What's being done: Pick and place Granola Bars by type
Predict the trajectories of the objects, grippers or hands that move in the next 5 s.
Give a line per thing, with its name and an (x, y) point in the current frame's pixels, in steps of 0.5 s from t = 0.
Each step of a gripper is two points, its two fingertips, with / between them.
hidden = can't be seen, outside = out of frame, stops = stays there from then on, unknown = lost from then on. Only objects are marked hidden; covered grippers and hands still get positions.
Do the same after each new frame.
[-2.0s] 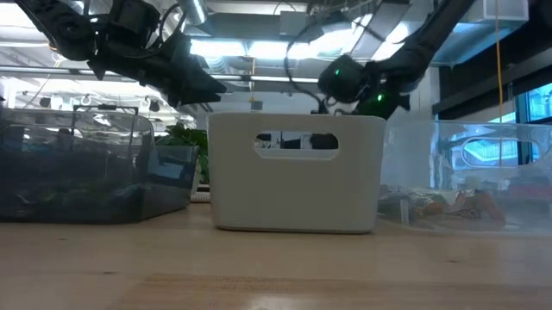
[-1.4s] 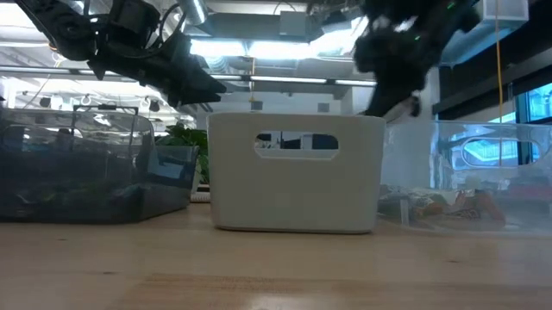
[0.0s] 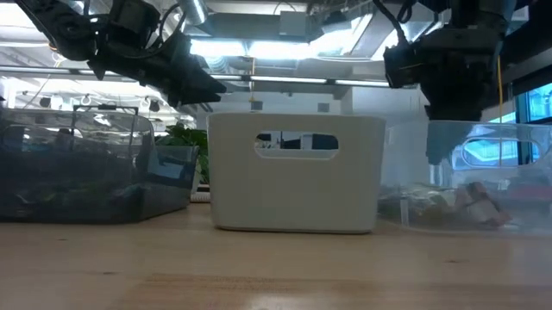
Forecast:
blue granola bar: hidden hidden hidden hidden hidden hidden hidden (348, 115) (309, 40) (303, 51) (296, 63)
robot's left gripper: (222, 98)/(226, 91) (222, 98)/(226, 91) (222, 99)/(226, 91) (221, 99)/(226, 92) (222, 99)/(226, 92) (222, 99)/(226, 92) (222, 99)/(226, 91) (237, 76)/(239, 66) (261, 76)/(263, 63) (288, 58)/(288, 44) (290, 53)/(290, 38)
robot's right gripper: (432, 155)/(434, 162) (441, 138)/(454, 138) (423, 140)/(435, 138) (412, 161)/(435, 156) (414, 191)/(438, 190) (431, 201)/(444, 200) (428, 197)/(433, 196) (354, 123)/(357, 124) (310, 44)/(311, 48) (299, 52)/(300, 56) (289, 63)/(291, 66)

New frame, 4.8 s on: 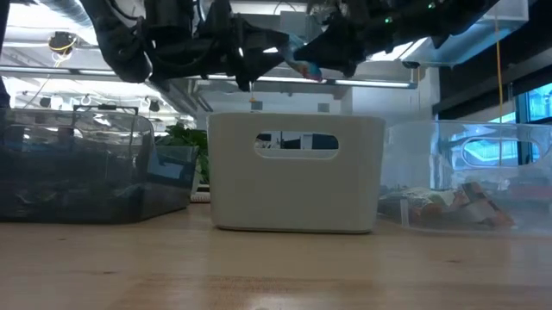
blue granola bar: (299, 59) (295, 65) (294, 68) (288, 81) (282, 106) (277, 121) (272, 135) (270, 141) hidden hidden hidden
robot's left gripper: (289, 53)/(289, 38) (290, 51)/(290, 40) (291, 49)/(290, 46) (291, 55)/(290, 50) (290, 79)/(289, 74) (285, 102)/(286, 96) (284, 105)/(284, 99) (277, 122)/(278, 109) (276, 100)/(273, 77) (268, 103)/(262, 81) (261, 88)/(259, 73)
robot's right gripper: (295, 54)/(296, 58) (289, 62)/(290, 65) (289, 63)/(290, 66) (327, 60)/(325, 70) (329, 62)/(329, 71) (330, 67)/(331, 74) (338, 86)/(343, 90) (338, 86)/(343, 90) (338, 86)/(343, 90) (337, 85)/(343, 89) (336, 113)/(343, 117)

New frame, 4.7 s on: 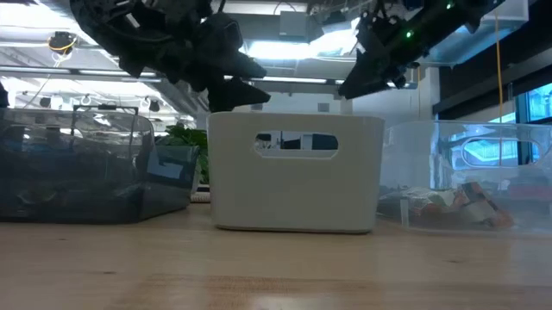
green and orange granola bar: hidden hidden hidden hidden hidden hidden (398, 101) (438, 118) (441, 163) (446, 178) (447, 178)
robot's left gripper: (270, 97)/(265, 76) (252, 87)/(251, 73) (248, 90)/(248, 80) (247, 91)/(248, 81) (247, 91)/(248, 81) (247, 91)/(248, 81) (245, 97)/(246, 87) (244, 98)/(245, 88) (244, 98)/(245, 87) (243, 85)/(243, 73) (232, 76)/(232, 64)
robot's right gripper: (339, 90)/(346, 95) (335, 121)/(344, 127) (327, 163)/(342, 164) (330, 197)/(341, 195) (337, 201)/(341, 200) (342, 182)/(345, 182) (377, 111)/(378, 116) (436, 123)/(440, 129) (455, 173)/(458, 178) (478, 116)/(471, 129) (426, 64)/(417, 80)

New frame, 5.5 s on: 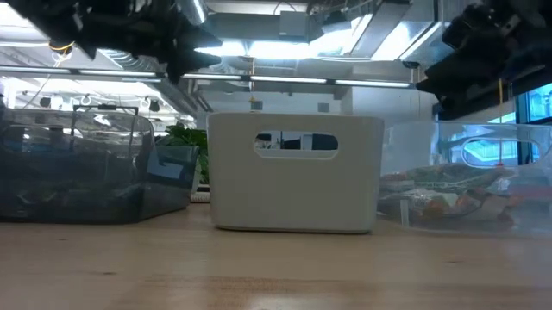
robot's left gripper: (223, 57)/(223, 44) (190, 67)/(189, 54) (170, 74)/(168, 62) (162, 89)/(159, 77) (156, 93)/(156, 81) stops
robot's right gripper: (427, 71)/(418, 84) (422, 87)/(418, 95) (429, 95)/(428, 100) (437, 86)/(433, 92) (427, 82)/(422, 88) (426, 88)/(422, 95) stops

